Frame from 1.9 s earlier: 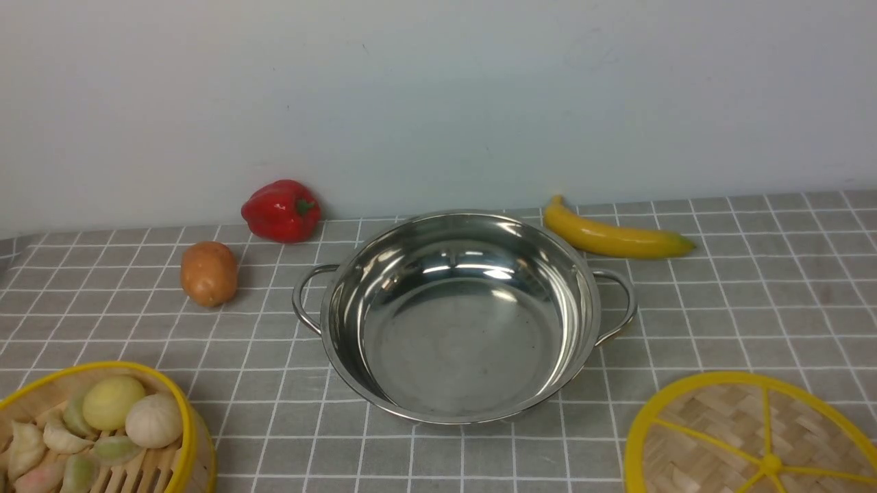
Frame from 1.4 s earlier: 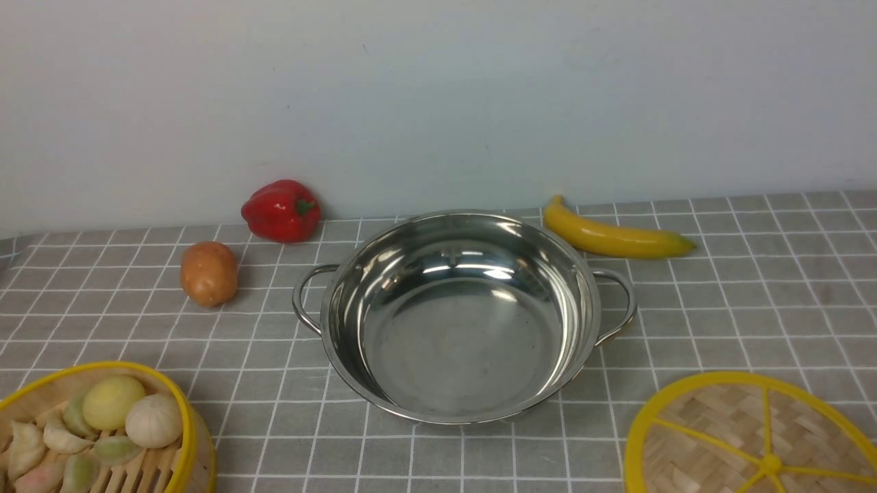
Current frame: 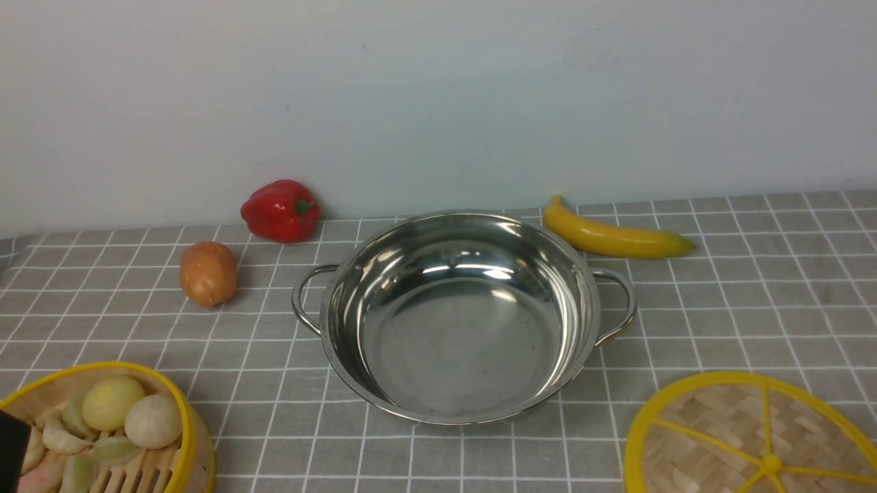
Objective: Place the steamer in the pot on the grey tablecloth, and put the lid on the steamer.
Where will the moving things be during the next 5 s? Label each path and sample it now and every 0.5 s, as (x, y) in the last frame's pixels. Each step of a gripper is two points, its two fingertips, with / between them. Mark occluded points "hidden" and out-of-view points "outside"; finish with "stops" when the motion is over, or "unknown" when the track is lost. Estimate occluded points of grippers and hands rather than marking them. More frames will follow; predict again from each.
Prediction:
bamboo steamer basket with dumplings: (90, 457) (90, 457) (90, 457) (90, 457) (90, 457) (130, 414) (227, 306) (327, 224) (419, 253) (450, 293) (457, 305)
robot's left gripper: outside outside outside (139, 491)/outside outside outside (193, 371)/(197, 372) (407, 275)/(410, 278) (438, 329)/(439, 332) (460, 366)/(460, 369) (469, 367)/(470, 372)

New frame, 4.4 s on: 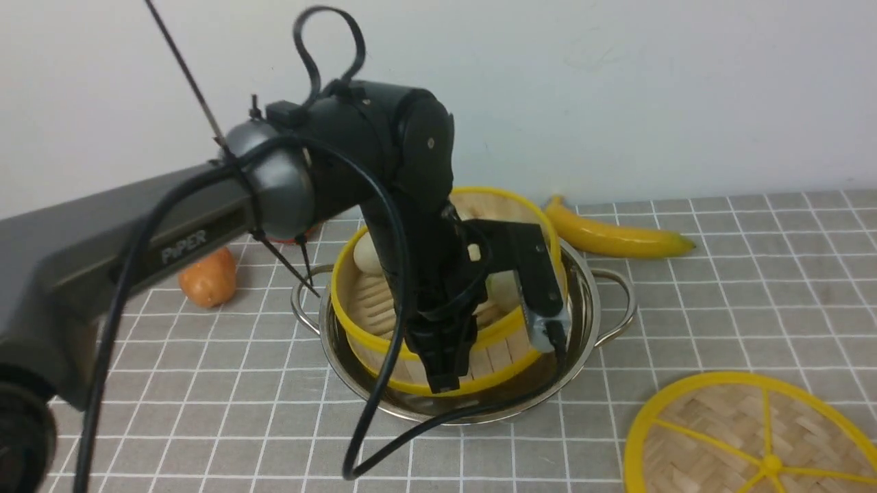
bamboo steamer basket with dumplings: (448, 292) (457, 301) (458, 318) stops
robot's left gripper: (457, 363)/(457, 366) (468, 369)/(469, 372) (467, 349)/(473, 383) (454, 214)/(475, 260) (290, 17)/(355, 52) (271, 25)/(340, 57) (40, 260)/(120, 268) outside outside stops

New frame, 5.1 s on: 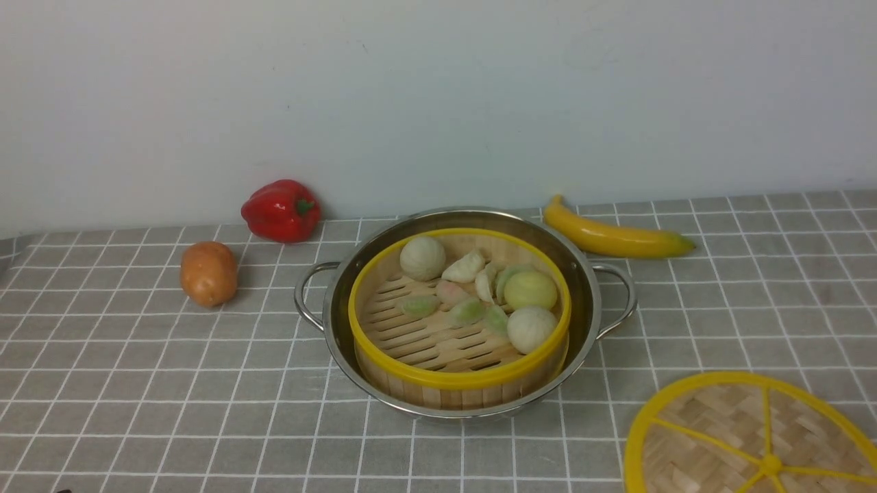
woven lid with yellow rim: (766, 472) (766, 472) (766, 472) (766, 470) (766, 464) (766, 458) (701, 400) (539, 263) (482, 259) (469, 263) (467, 267)
robot's right gripper: outside outside outside (792, 441)/(817, 429) (776, 472)/(799, 456) (771, 480)/(786, 470) (750, 338)/(767, 329) (560, 201)/(572, 189) (497, 239)/(507, 228) (483, 233)/(492, 222) (482, 235)/(492, 223)

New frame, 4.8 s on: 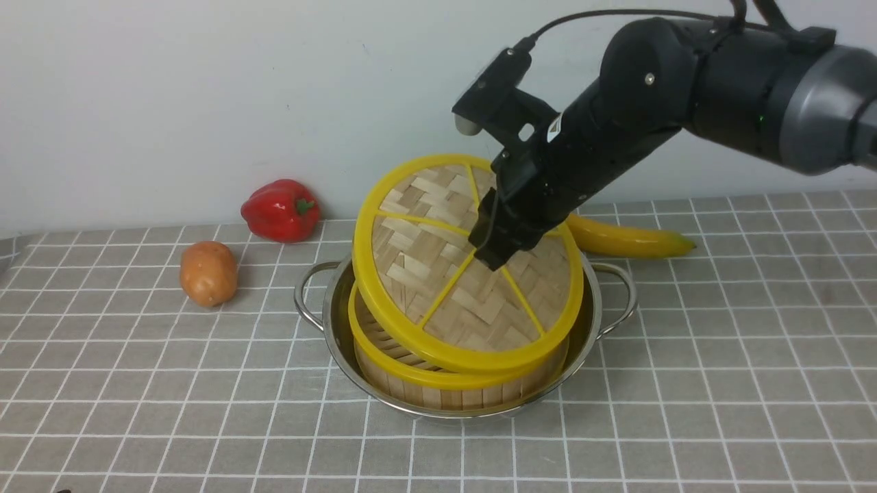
woven lid with yellow rim: (467, 264) (466, 270) (458, 274) (469, 266) (486, 280) (471, 283) (461, 285) (460, 295) stops
robot's right gripper: (484, 239)/(494, 228) (479, 245)/(488, 234) (459, 249)/(468, 238) (474, 199)/(484, 188) (489, 242)/(498, 231) (465, 258)/(474, 247) (465, 246)/(474, 234) (460, 262)/(468, 250) (456, 263)/(464, 251) (456, 264)/(464, 251) (450, 197)/(479, 156)

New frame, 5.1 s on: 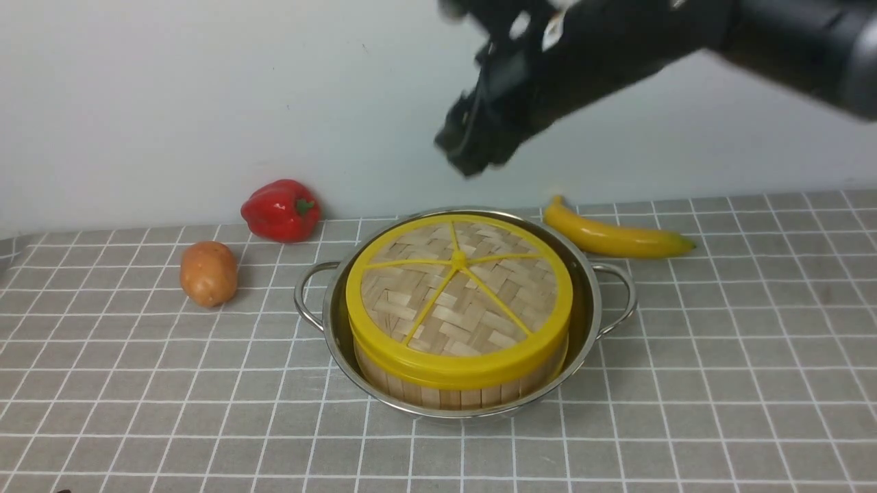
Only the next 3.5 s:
robot's right gripper: (456, 136)/(484, 103) (469, 32)/(469, 32) (639, 53)/(640, 52) outside outside outside outside outside

